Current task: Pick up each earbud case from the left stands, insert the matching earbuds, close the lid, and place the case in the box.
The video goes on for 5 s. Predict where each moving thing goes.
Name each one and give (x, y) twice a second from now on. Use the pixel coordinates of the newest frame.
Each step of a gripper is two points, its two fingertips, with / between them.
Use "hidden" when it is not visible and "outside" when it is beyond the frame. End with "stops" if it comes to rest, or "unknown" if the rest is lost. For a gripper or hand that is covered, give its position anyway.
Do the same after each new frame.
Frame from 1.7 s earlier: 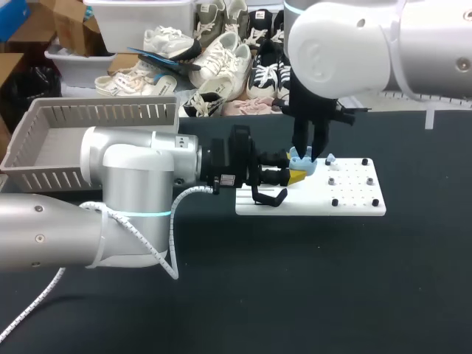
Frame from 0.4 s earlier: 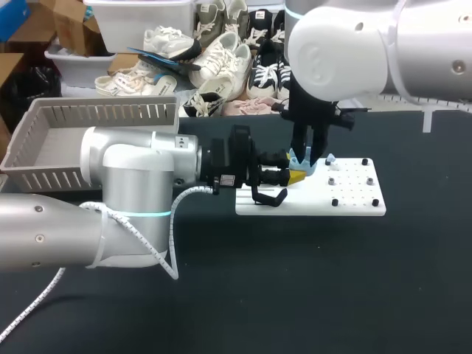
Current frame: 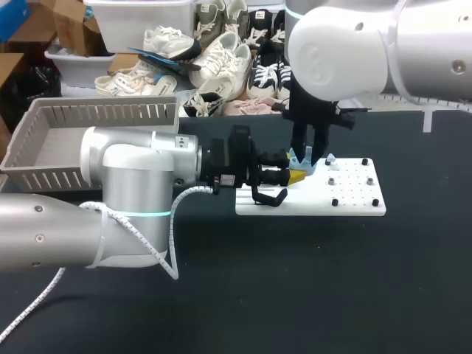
robot's right gripper: (305, 161)/(314, 164) (306, 160)/(315, 162) (306, 155)/(316, 157) (328, 151)/(339, 153) (351, 146)/(364, 149) (359, 142)/(373, 145) (349, 145)/(362, 147) (339, 151)/(352, 154) (336, 154)/(349, 158) (330, 156)/(343, 162) (329, 158)/(343, 163)

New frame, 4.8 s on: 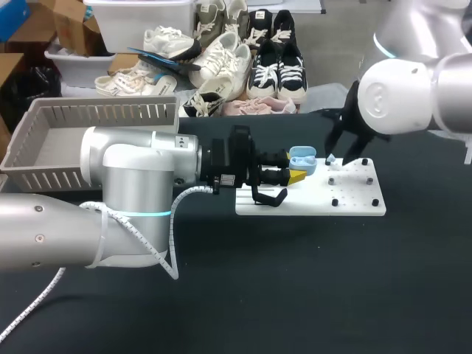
light blue earbud: (330, 159) (330, 159) (330, 159) (330, 159) (330, 159) (330, 158) (334, 156) (341, 153) (345, 153) (345, 152) (340, 149)
robot's right gripper: (330, 157)/(343, 163) (327, 157)/(340, 162) (325, 158)/(337, 162) (325, 159)/(337, 164) (326, 160)/(336, 165) (327, 162)/(333, 164) (330, 154)/(336, 157) (337, 159)/(344, 161) (340, 161)/(347, 163) (347, 155)/(354, 157) (337, 151)/(345, 152)

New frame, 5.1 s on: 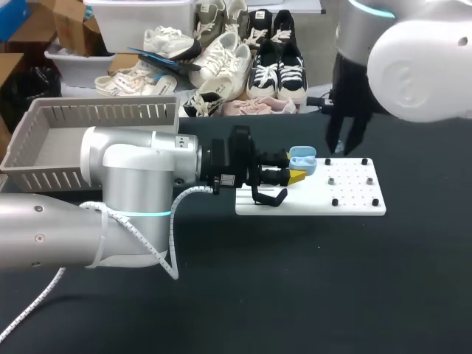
light blue earbud: (339, 148) (331, 148) (319, 148) (314, 152) (310, 153) (306, 155) (305, 156) stops
robot's right gripper: (336, 151)/(344, 152) (327, 148)/(335, 147) (316, 148)/(323, 147) (312, 154)/(318, 152) (308, 154)/(314, 151) (301, 158)/(308, 155) (300, 160)/(306, 157) stops

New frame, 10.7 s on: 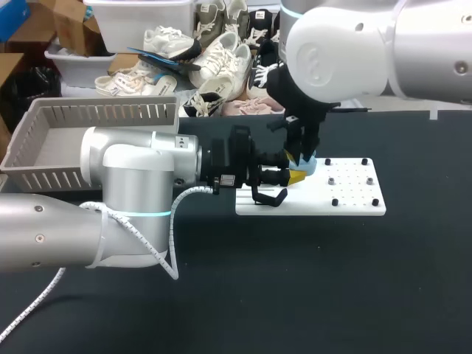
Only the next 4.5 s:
light blue earbud case: (302, 161) (302, 161) (302, 161) (302, 161) (302, 161) (302, 161) (303, 162) (303, 164) (299, 159) (249, 129)
robot's left gripper: (302, 164)/(304, 174) (302, 164)/(304, 174) (302, 164)/(304, 174) (302, 164)/(304, 174) (302, 164)/(304, 174) (302, 164)/(304, 174) (302, 164)/(304, 174) (302, 164)/(304, 174) (302, 163)/(304, 172) (249, 127)/(252, 137)
robot's right gripper: (298, 162)/(304, 159) (297, 162)/(303, 160) (296, 162)/(304, 158) (296, 158)/(304, 155) (302, 135)/(312, 132) (305, 140)/(315, 138) (303, 146)/(313, 144) (307, 148)/(316, 146) (333, 150)/(344, 150) (343, 158)/(353, 158)

